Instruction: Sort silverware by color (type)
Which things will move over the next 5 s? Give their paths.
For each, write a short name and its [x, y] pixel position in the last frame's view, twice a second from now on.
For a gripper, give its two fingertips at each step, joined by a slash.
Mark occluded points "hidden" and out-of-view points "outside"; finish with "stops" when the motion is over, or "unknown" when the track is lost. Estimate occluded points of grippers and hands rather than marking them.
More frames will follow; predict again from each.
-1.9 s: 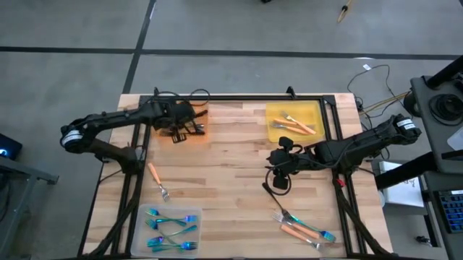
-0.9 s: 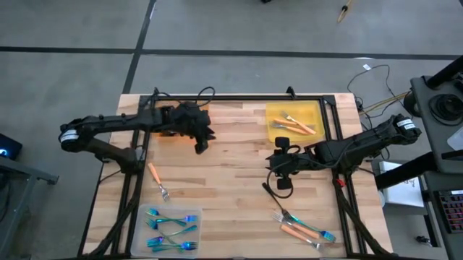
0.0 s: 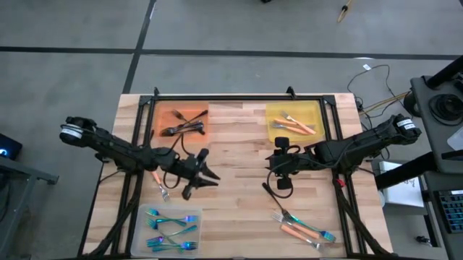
robot's right gripper: [266, 167]/[266, 160] [257, 169]/[258, 162] [260, 146]/[263, 140] [258, 155]/[261, 149] [258, 157]/[261, 151] [259, 169]/[260, 163] [279, 181]/[281, 176] [283, 197]/[287, 192] [280, 204]/[283, 199] [280, 204]/[283, 199] [278, 207]/[281, 202]

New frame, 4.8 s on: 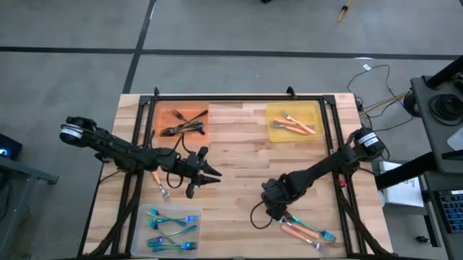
black fork: [276, 201] [276, 199] [276, 197] [270, 187] [261, 171] [252, 156] [247, 148] [244, 145] [238, 141] [231, 136] hidden
robot's left gripper: [222, 177]/[221, 180] [222, 177]/[221, 181] [222, 177]/[221, 180] [222, 174]/[222, 177] [225, 153]/[226, 156] [236, 146]/[239, 154] [236, 139]/[241, 146] [238, 135]/[241, 141] [239, 138]/[239, 138] [231, 130]/[231, 130] [192, 110]/[192, 110]
robot's right gripper: [279, 206]/[283, 201] [278, 206]/[281, 201] [279, 200]/[279, 200] [270, 178]/[271, 177] [254, 152]/[254, 151] [246, 150]/[246, 150] [244, 144]/[244, 144] [242, 143]/[243, 143] [242, 142]/[242, 142] [241, 147]/[244, 141] [244, 152]/[248, 146]

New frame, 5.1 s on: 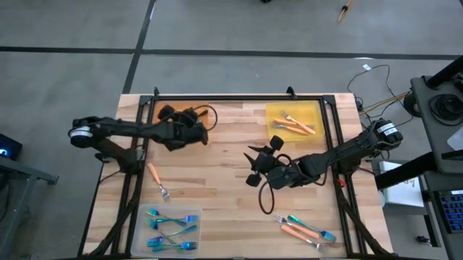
iridescent blue fork: [313, 228] [313, 228] [313, 228] [313, 228] [313, 228] [313, 228] [313, 228] [313, 228] [313, 226] [314, 223] [315, 219]
robot's left gripper: [187, 110]/[187, 110] [182, 112]/[182, 112] [182, 113]/[188, 117] [186, 117]/[193, 120] [212, 132]/[217, 136] [224, 157]/[228, 164] stops
robot's right gripper: [245, 152]/[248, 147] [247, 157]/[250, 152] [261, 174]/[263, 169] [284, 189]/[286, 184] [295, 209]/[298, 205] [306, 221]/[308, 217] [321, 232]/[323, 228] [322, 237]/[325, 233] [322, 235]/[325, 231] [324, 229]/[326, 225] [325, 228]/[325, 227]

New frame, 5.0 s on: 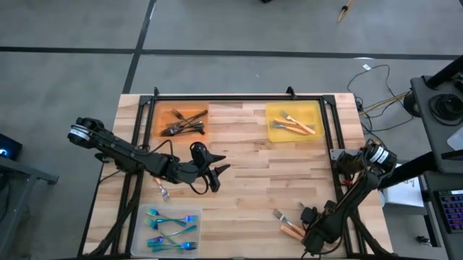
iridescent blue fork: [315, 219] [296, 202] [277, 193] [262, 195] [257, 194] [256, 194] [257, 197] [241, 182] hidden hidden hidden
robot's left gripper: [226, 157]/[230, 164] [227, 159]/[230, 165] [246, 174]/[248, 182] [249, 179]/[249, 190] [254, 179]/[253, 192] [256, 185]/[255, 190] [255, 189]/[255, 189] [251, 171]/[251, 171] [204, 188]/[204, 188] [181, 205]/[181, 205] [180, 212]/[181, 216]
robot's right gripper: [325, 228]/[325, 227] [306, 215]/[306, 215] [276, 196]/[276, 196] [262, 193]/[262, 192] [256, 196]/[256, 196] [255, 197]/[255, 196] [255, 198]/[255, 197] [261, 211]/[261, 202] [280, 220]/[282, 214] [286, 230]/[289, 225] [288, 232]/[291, 227]

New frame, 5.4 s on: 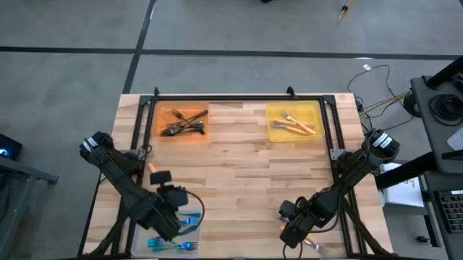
robot's left gripper: [176, 193]/[177, 198] [160, 165]/[163, 169] [155, 169]/[159, 171] [159, 178]/[163, 179] [151, 181]/[155, 180] [156, 185]/[161, 185] [160, 188]/[164, 187] [174, 182]/[177, 181] [182, 181]/[184, 183] [172, 178]/[171, 181] [164, 176]/[163, 180]
robot's right gripper: [289, 232]/[291, 227] [288, 232]/[291, 227] [289, 231]/[290, 225] [295, 224]/[296, 218] [298, 221]/[299, 215] [302, 224]/[302, 218] [304, 225]/[304, 219] [303, 225]/[303, 219] [303, 226]/[303, 219] [302, 225]/[303, 219] [298, 221]/[299, 215]

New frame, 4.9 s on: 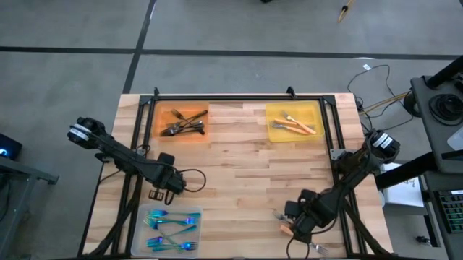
wooden-handled fork: hidden hidden hidden hidden [172, 183] hidden [252, 168] [256, 171] [260, 174] [263, 176] [263, 181]
robot's left gripper: [164, 176]/[163, 180] [171, 176]/[171, 180] [173, 180]/[173, 184] [177, 180]/[177, 184] [186, 178]/[186, 178] [219, 170]/[219, 170] [250, 162]/[250, 162] [261, 169]/[261, 169] [265, 171]/[265, 171] [266, 173]/[266, 173] [267, 177]/[267, 177]
robot's right gripper: [299, 222]/[300, 216] [297, 220]/[298, 214] [297, 220]/[298, 214] [297, 220]/[298, 214] [297, 220]/[297, 214] [292, 217]/[294, 212] [268, 202]/[270, 196] [255, 194]/[260, 185] [255, 185]/[261, 177] [257, 180]/[259, 176] [258, 179]/[259, 178]

